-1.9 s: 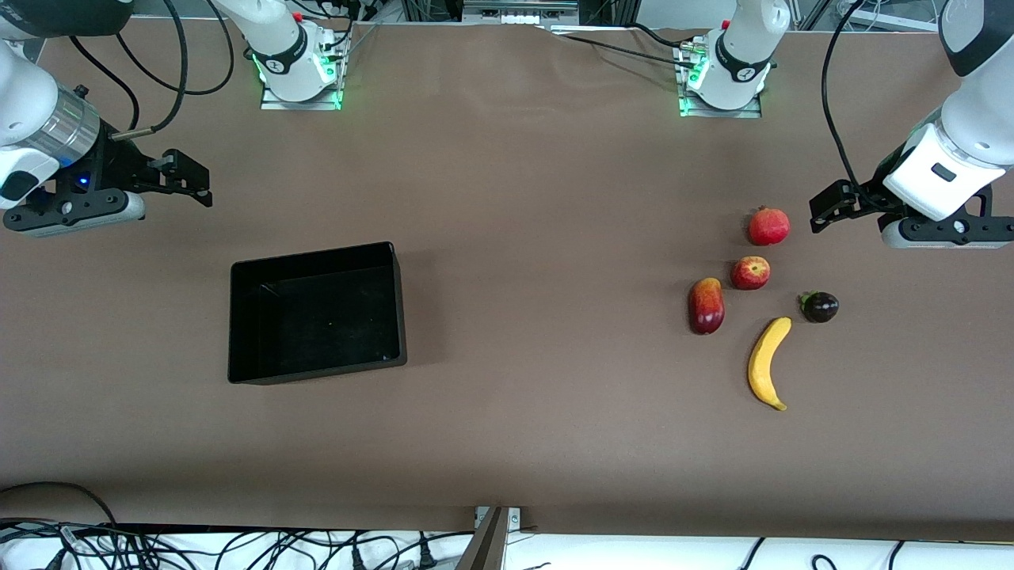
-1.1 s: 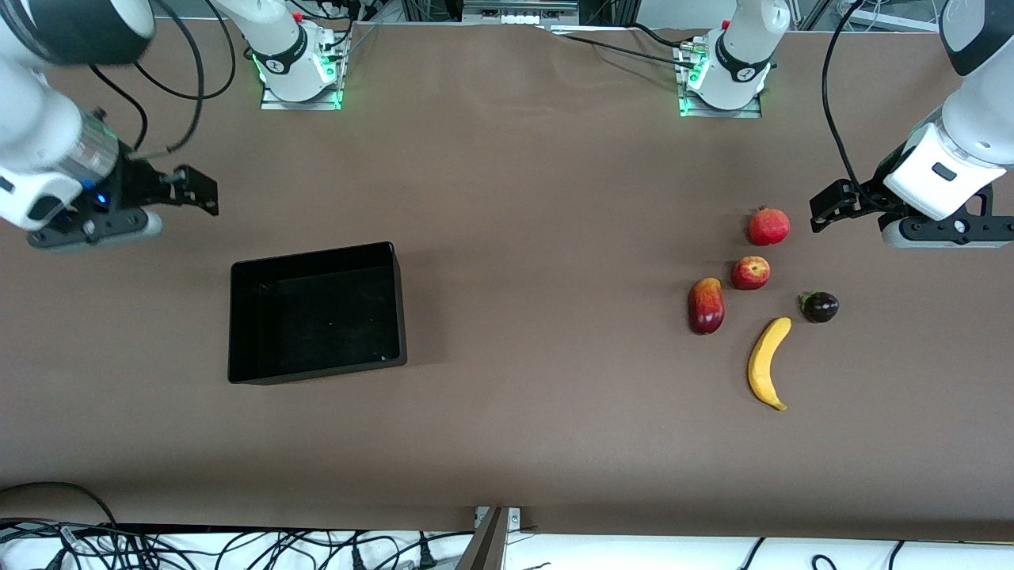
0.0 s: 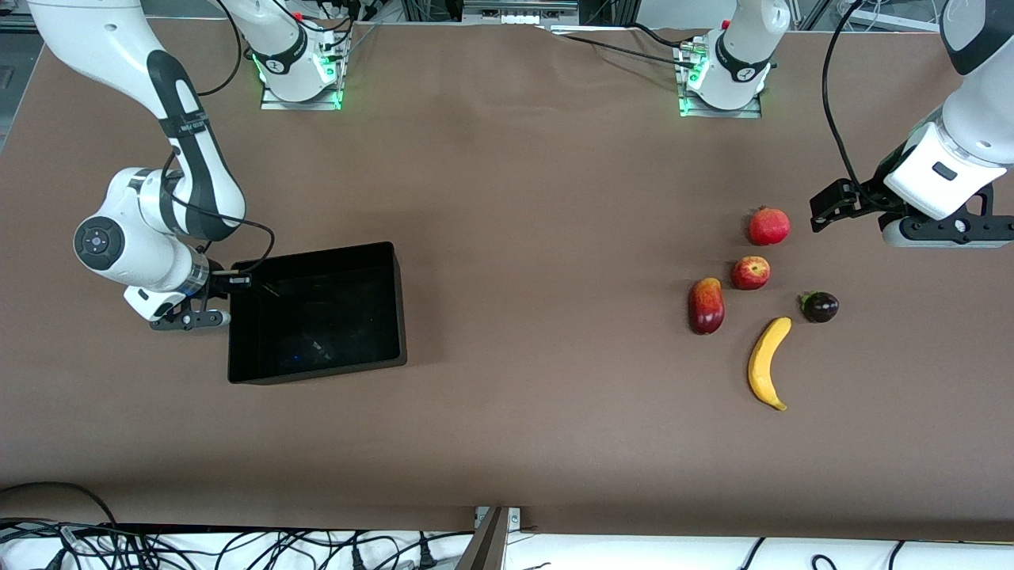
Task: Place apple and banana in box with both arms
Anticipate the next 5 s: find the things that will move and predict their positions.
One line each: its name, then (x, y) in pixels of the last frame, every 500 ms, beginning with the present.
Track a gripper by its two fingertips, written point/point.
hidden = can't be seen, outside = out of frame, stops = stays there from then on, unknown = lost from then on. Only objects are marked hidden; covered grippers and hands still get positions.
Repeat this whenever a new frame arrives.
black box: (317, 314) (326, 315) (425, 314) (525, 313) (604, 309) (616, 304) stops
robot's left gripper: (815, 226)/(877, 226) (815, 226)/(876, 226) (815, 226)/(877, 226) (816, 226)/(877, 226) (813, 219)/(874, 220) (771, 232)/(824, 236) (744, 267)/(789, 274) (730, 268)/(772, 277) (728, 271)/(769, 282) (733, 273)/(761, 280) (743, 269)/(773, 276)
robot's right gripper: (224, 294)/(256, 292) (237, 306)/(239, 306) (303, 306)/(305, 305) (450, 284)/(453, 284) (524, 279)/(526, 279) (538, 272)/(540, 272) (533, 275)/(546, 275) (445, 284)/(495, 285) (280, 240)/(338, 238) (186, 180)/(246, 178) (135, 178)/(195, 174)

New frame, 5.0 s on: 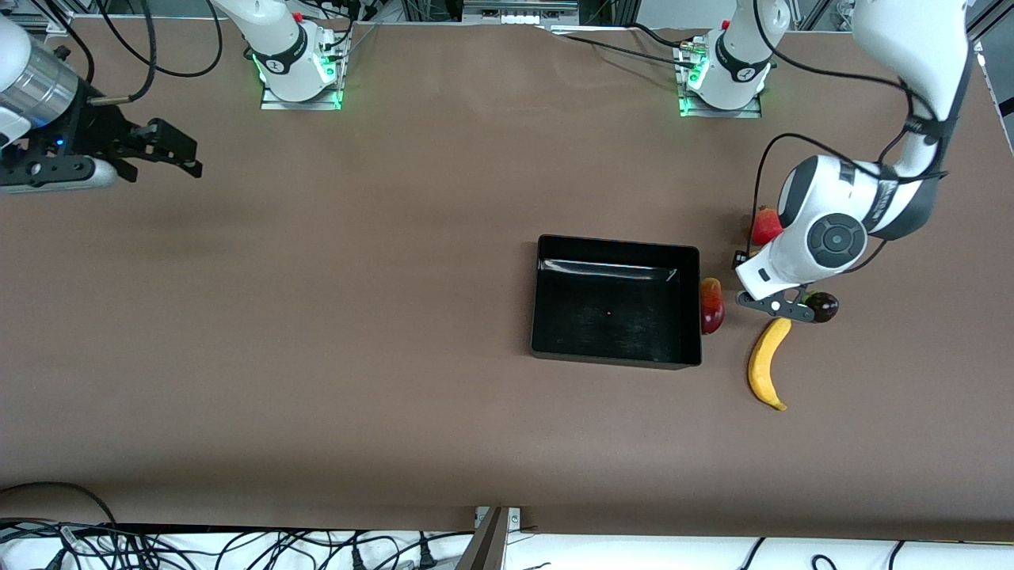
red-yellow apple: hidden (675, 255) (649, 270) (642, 281) stops
yellow banana: (767, 363) (767, 363) (767, 363) (767, 363) (767, 363) (767, 363) (766, 363) (748, 348) (705, 326) (654, 318) (602, 310)
robot's left gripper: (742, 269)/(773, 276) (676, 262)/(708, 265) (624, 279)/(652, 279) (631, 285)/(674, 284) (737, 298)/(784, 314) (744, 332)/(780, 358) (753, 346)/(772, 362) (762, 337)/(774, 348) (648, 291)/(664, 297) (580, 299)/(595, 302) (580, 296)/(615, 302)
robot's right gripper: (137, 178)/(196, 173) (132, 193)/(193, 189) (122, 196)/(186, 193) stops

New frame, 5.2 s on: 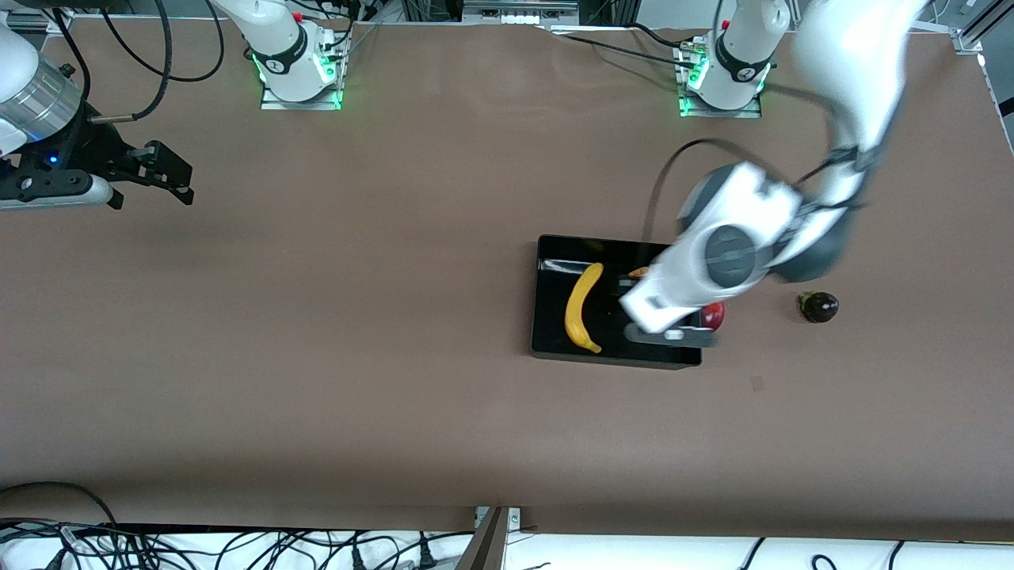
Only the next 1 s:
robot's left gripper: (625, 291)/(673, 295) (769, 264)/(828, 270) (816, 203)/(879, 210)

